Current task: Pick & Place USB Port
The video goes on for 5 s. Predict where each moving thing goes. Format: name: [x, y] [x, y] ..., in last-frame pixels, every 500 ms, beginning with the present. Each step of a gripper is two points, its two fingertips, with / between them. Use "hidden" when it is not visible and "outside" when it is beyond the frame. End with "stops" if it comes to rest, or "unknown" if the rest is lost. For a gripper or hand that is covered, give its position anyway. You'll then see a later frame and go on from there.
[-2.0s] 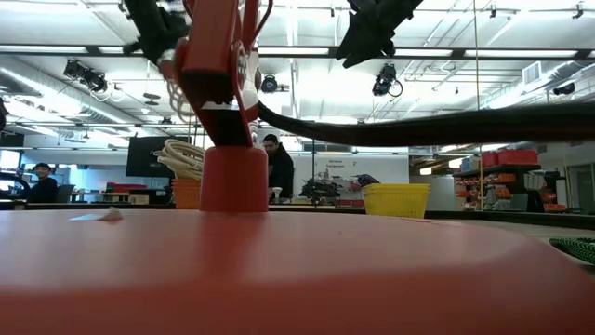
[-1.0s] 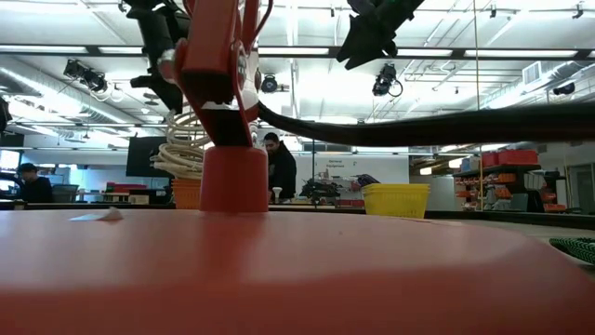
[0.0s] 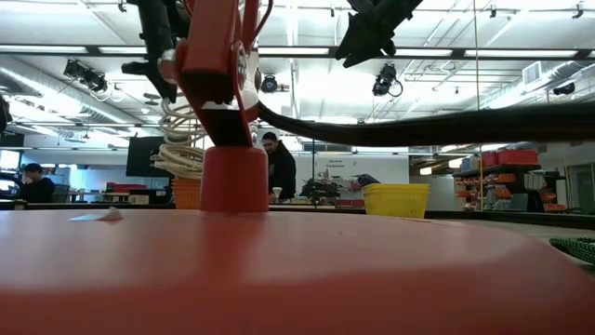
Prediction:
white coiled cable: [187, 123] [191, 140] [194, 139] [194, 141] [192, 146] [190, 150] stops
robot's left gripper: [168, 103]/[171, 102] [174, 120]/[177, 119] [180, 120]/[182, 119] [177, 120]/[179, 119] [172, 120]/[179, 119] [183, 119]/[187, 118] [229, 82]/[231, 78] [237, 27]/[237, 22] [219, 10]/[219, 5] [217, 4]/outside outside
robot's right gripper: [336, 59]/[344, 66] [337, 60]/[345, 67] [337, 60]/[344, 67] [337, 60]/[344, 67] [337, 60]/[344, 67] [337, 60]/[344, 67] [352, 61]/[356, 73] [405, 78]/[409, 98] [557, 98]/[563, 123] outside outside

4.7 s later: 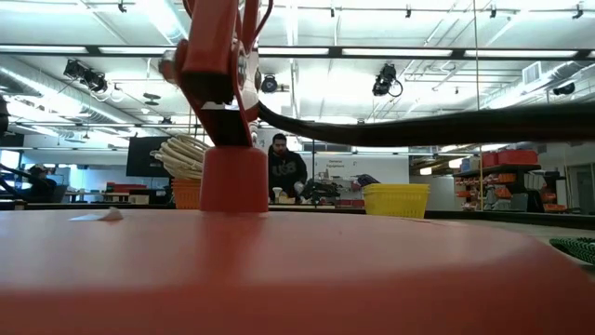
maroon USB hub: hidden hidden hidden hidden hidden hidden hidden hidden [393, 100] [392, 119] [389, 149]
robot's left gripper: [221, 3]/outside outside outside outside outside outside outside outside outside outside outside
robot's right gripper: outside outside outside outside outside outside outside outside [413, 87]/[413, 87] [382, 132]/[382, 132] [386, 154]/[386, 154]

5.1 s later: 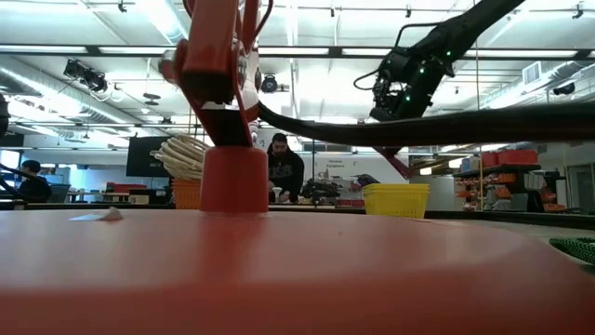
maroon USB hub: [389, 155] [383, 169] [377, 183] stops
robot's left gripper: outside outside outside [274, 6]/[275, 2] [272, 3]/outside [272, 3]/outside outside [264, 2]/outside stops
robot's right gripper: [386, 156]/[386, 156] [381, 168]/[385, 169] [364, 150]/[371, 155] [365, 124]/[367, 134] [479, 150]/[475, 166] outside outside outside outside outside [576, 47]/outside

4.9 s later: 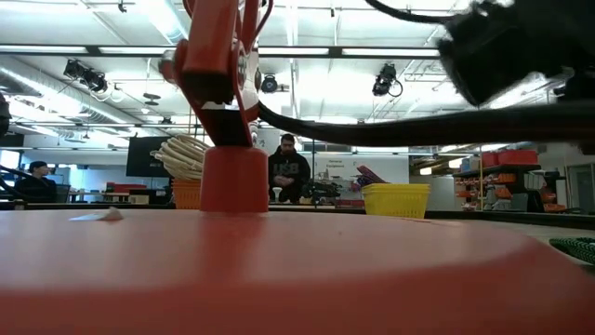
green braided cable: [584, 250] [584, 250] [584, 250] [584, 250] [584, 250] [586, 252] [582, 253] [486, 210] [399, 173] [393, 170] [386, 181]
robot's left gripper: [265, 4]/outside [268, 2]/outside [277, 6]/[277, 2] [285, 10]/[286, 6] [286, 9]/[288, 5] [284, 12]/[285, 8] [281, 15]/[282, 11] [281, 9]/[282, 5] [280, 3]/outside [276, 15]/[277, 11] [274, 22]/[276, 18]
robot's right gripper: outside [447, 99]/[447, 151] [515, 146]/[474, 154] outside/[573, 202] outside/[560, 200] outside/[567, 245] outside [438, 183]/[437, 183] [386, 162]/[386, 162] [396, 166]/[396, 166] [400, 185]/[400, 185]

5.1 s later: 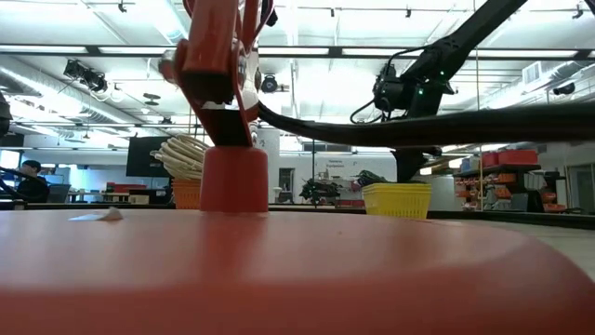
robot's left gripper: [274, 23]/[276, 20] [274, 25]/[276, 21] [271, 28]/[273, 25] outside outside [184, 48]/[183, 40] [172, 119]/[172, 112] [163, 150]/[163, 144] [163, 148]/[163, 143] [162, 75]/[160, 68] [163, 75]/[161, 68]
robot's right gripper: [401, 186]/[401, 186] [395, 185]/[400, 185] [365, 92]/[370, 99] outside outside [398, 3]/[393, 21] [434, 59]/[430, 72] [435, 96]/[432, 107] [438, 92]/[435, 103] outside/[481, 3] outside

